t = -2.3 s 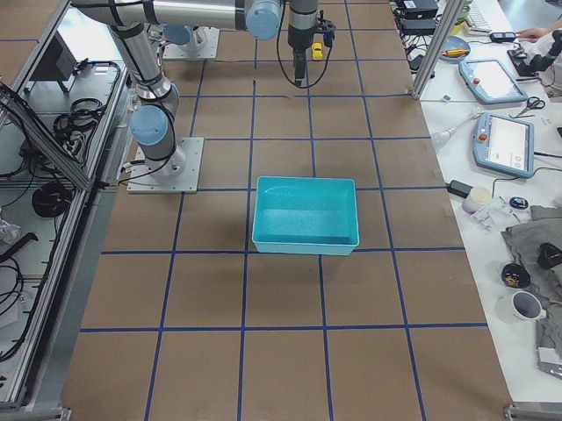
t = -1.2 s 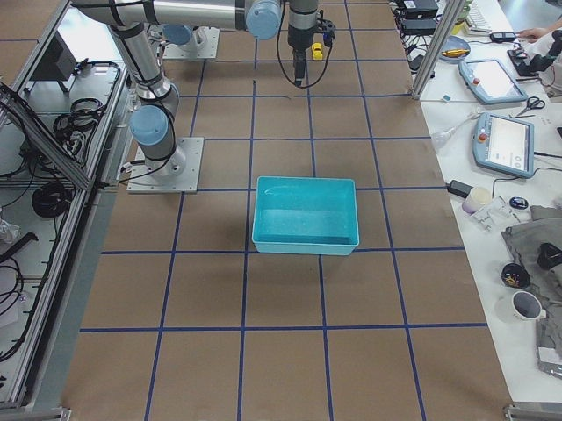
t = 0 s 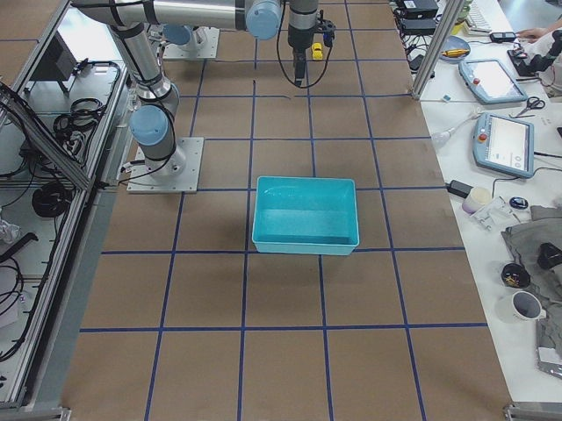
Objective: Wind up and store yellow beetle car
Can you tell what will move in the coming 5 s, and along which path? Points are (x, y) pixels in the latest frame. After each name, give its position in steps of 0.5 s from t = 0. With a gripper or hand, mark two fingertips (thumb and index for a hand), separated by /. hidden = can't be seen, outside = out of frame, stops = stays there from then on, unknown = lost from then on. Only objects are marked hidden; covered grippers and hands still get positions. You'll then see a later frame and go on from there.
robot's left gripper: outside outside outside outside outside outside/(305, 4) (328, 21)/(310, 24) (334, 40)/(315, 39) (332, 42)/(314, 40) (329, 44)/(311, 43) (328, 47)/(313, 45)

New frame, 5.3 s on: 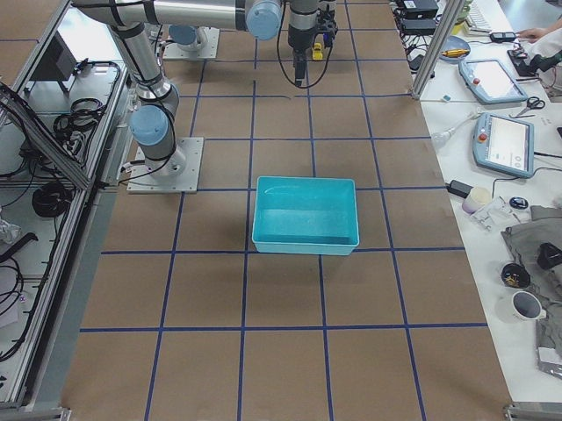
yellow beetle toy car: (317, 52) (317, 52) (318, 52) (318, 52) (318, 52) (318, 49) (317, 46) (317, 43) stops
robot's left gripper: (326, 48)/(315, 47) (325, 48)/(317, 48) (324, 48)/(317, 47) (324, 48)/(317, 48) (324, 48)/(316, 48) (323, 47)/(316, 47) (323, 44)/(315, 44) (323, 41)/(315, 40) (322, 37)/(315, 37) (322, 34)/(315, 33) (322, 32)/(315, 32)

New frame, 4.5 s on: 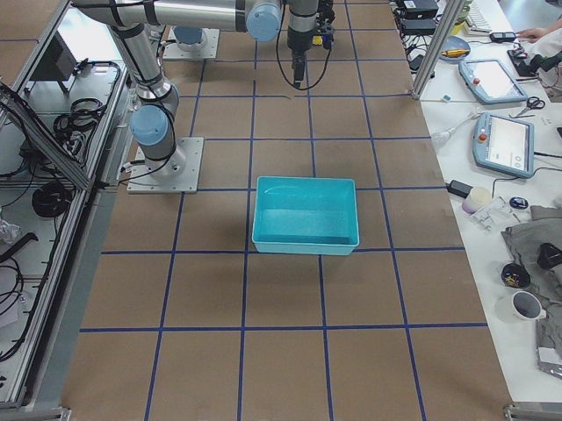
yellow beetle toy car: (317, 38) (317, 41) (317, 43) (321, 70) (328, 119) (336, 167) (337, 176) stops
person's hand: (522, 37)/(515, 34) (522, 37)/(515, 34) (522, 37)/(515, 34) (522, 37)/(515, 34) (522, 37)/(515, 34) (522, 37)/(515, 34) (522, 37)/(515, 34) (511, 31)/(504, 28) (495, 23)/(489, 19) (479, 15)/(473, 10) outside
robot's left gripper: (322, 34)/(315, 33) (322, 32)/(315, 32) (324, 31)/(313, 31) (328, 29)/(311, 28) (329, 25)/(313, 27) (330, 18)/(316, 25) outside/(311, 4) outside outside stops
robot's right gripper: (295, 70)/(297, 87) (296, 70)/(297, 87) (296, 70)/(297, 87) (296, 70)/(297, 87) (296, 70)/(297, 87) (295, 71)/(297, 88) (295, 71)/(300, 89) (301, 91)/(315, 107) (317, 117)/(338, 127) (326, 143)/(350, 148) (324, 164)/(348, 168)

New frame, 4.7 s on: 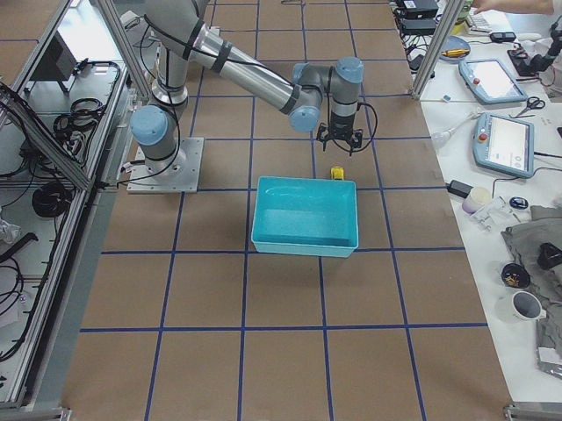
yellow beetle toy car: (337, 176) (337, 176) (337, 176) (337, 174) (338, 165) (338, 157) (334, 158) (315, 188) (304, 211) (305, 217) (307, 224)
robot's right gripper: (326, 151)/(350, 156) (324, 169)/(348, 173) (325, 177)/(348, 181) (332, 181)/(344, 182) (338, 169)/(349, 170) (340, 151)/(352, 152) (325, 157)/(338, 159) (300, 193)/(313, 196) (294, 213)/(307, 215) (296, 219)/(309, 222) (300, 206)/(322, 210)

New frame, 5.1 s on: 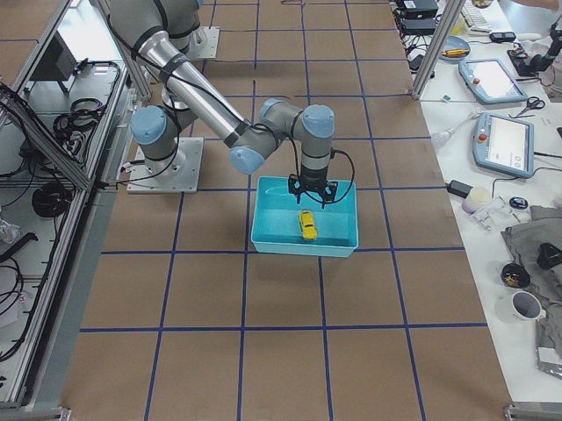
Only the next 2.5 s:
person's hand: outside outside (472, 15)/(465, 11) (481, 19)/(475, 15) (499, 26)/(492, 23) (517, 33)/(510, 31)
robot's right gripper: (300, 203)/(322, 208) (283, 162)/(301, 176) (284, 130)/(294, 152) (294, 104)/(296, 125) (294, 77)/(293, 96) (289, 63)/(286, 81)

